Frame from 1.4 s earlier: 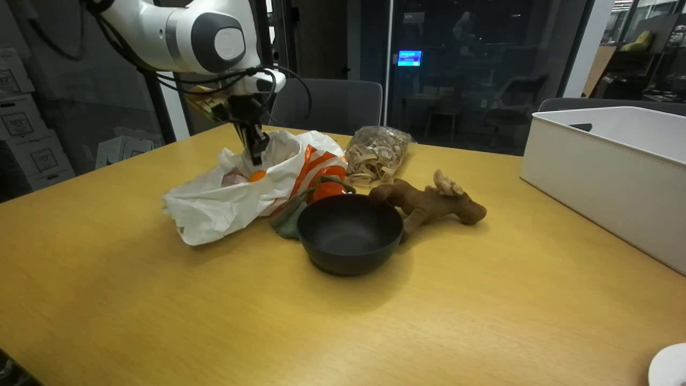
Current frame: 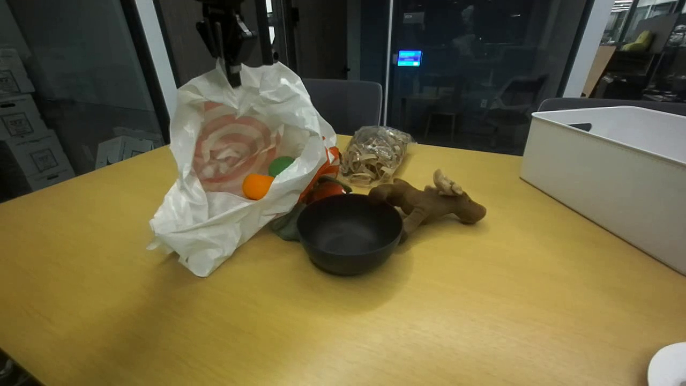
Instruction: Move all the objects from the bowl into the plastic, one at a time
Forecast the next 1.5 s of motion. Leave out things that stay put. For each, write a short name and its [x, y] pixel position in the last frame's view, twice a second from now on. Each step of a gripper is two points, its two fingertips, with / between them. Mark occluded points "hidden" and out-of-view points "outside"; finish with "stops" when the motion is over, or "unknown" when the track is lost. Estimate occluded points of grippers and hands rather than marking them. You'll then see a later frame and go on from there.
white plastic bag with red print: [242, 165] [242, 172] [243, 179] [243, 179]
gripper: [236, 87]/[235, 87] [233, 102]/[224, 99] [235, 81]/[206, 72] [217, 72]/[181, 61]

